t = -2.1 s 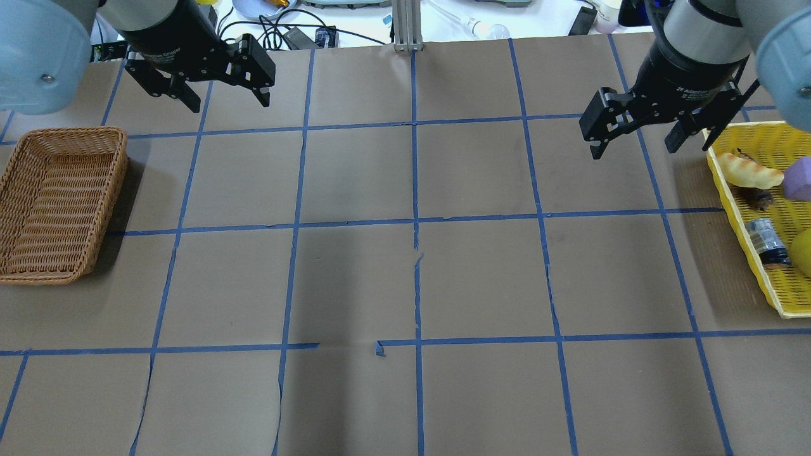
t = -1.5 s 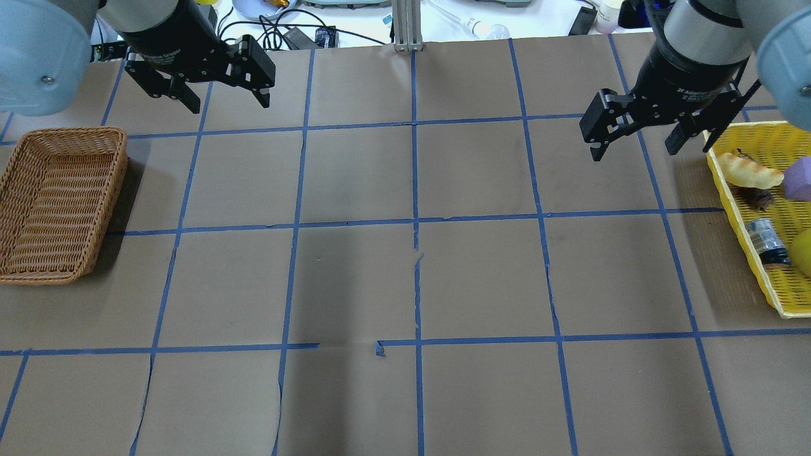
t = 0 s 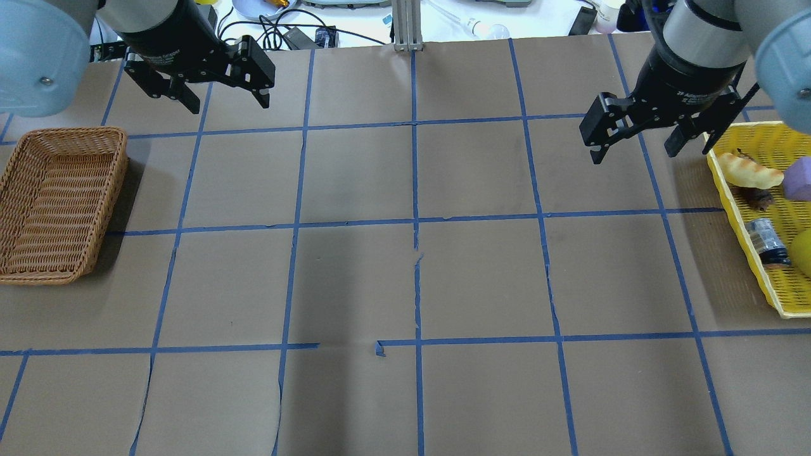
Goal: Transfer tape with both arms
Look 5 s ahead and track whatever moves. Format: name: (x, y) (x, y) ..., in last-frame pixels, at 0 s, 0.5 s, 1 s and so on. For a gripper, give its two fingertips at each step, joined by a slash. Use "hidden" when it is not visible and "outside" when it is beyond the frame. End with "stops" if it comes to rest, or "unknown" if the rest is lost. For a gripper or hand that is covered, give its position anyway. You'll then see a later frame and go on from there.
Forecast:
yellow tape roll: (808, 252) (808, 252) (808, 252) (808, 252) (808, 252) (808, 252) (808, 252) (809, 251) (809, 251) (810, 250) (809, 221)
robot's right gripper: (598, 158)/(667, 152) (597, 159)/(666, 153) (598, 161)/(667, 154) (613, 150)/(683, 144) (742, 137)/outside outside outside outside outside outside outside

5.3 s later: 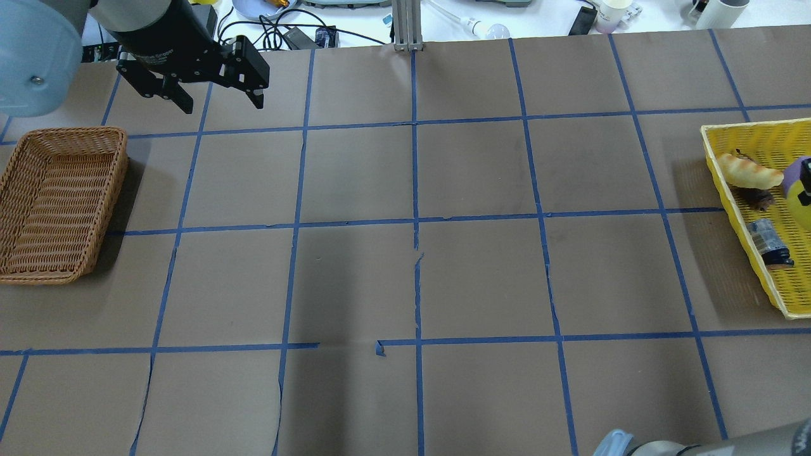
yellow tape roll: (808, 204) (685, 167) (519, 148) (433, 147) (421, 155) stops
robot's left gripper: (194, 109)/(259, 103) (189, 108)/(254, 103) (187, 109)/(253, 103) (186, 110)/(251, 104) (188, 109)/(253, 103) (188, 109)/(252, 103) (184, 109)/(250, 99) (209, 117)/(270, 105) (310, 123)/(361, 113) (361, 148)/(404, 145) (380, 162)/(407, 161)
robot's right gripper: (808, 202)/outside (651, 155)/(664, 157) (482, 131)/(491, 135) (410, 128)/(418, 134) (400, 135)/(407, 141) (392, 132)/(411, 148) (395, 105)/(433, 129) (504, 108)/(563, 113) (574, 117)/(639, 115) (577, 109)/(643, 106) (578, 129)/(645, 126)

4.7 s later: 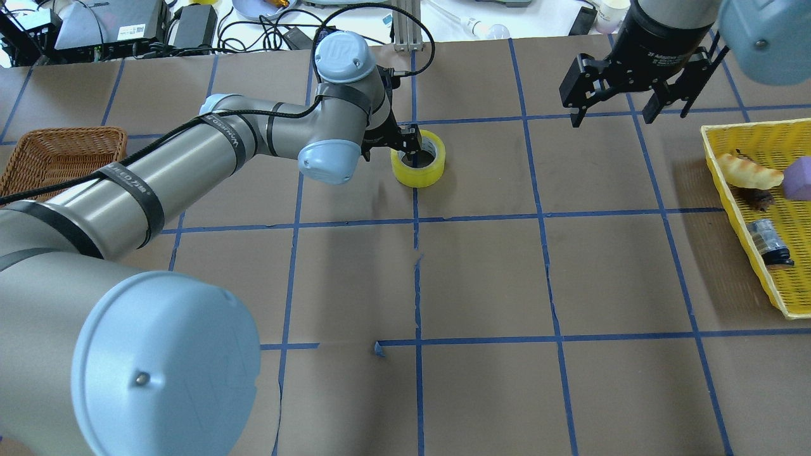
yellow tape roll: (417, 157) (415, 156) (398, 153) (276, 151) (154, 149) (88, 163) (64, 189) (59, 202) stops
robot's left gripper: (369, 155)/(409, 154) (385, 161)/(404, 160) (374, 151)/(383, 151) (264, 126)/(274, 126) (123, 133)/(133, 133) (38, 158)/(47, 160) (29, 186)/(37, 188) (26, 185)/(47, 189) (44, 135)/(76, 140) (120, 107)/(165, 105) (176, 124)/(232, 120)
robot's right gripper: (577, 122)/(644, 119) (579, 130)/(647, 126) (579, 129)/(648, 126) (579, 131)/(647, 127) (578, 132)/(646, 128) (569, 137)/(637, 133) (561, 141)/(629, 135) stops

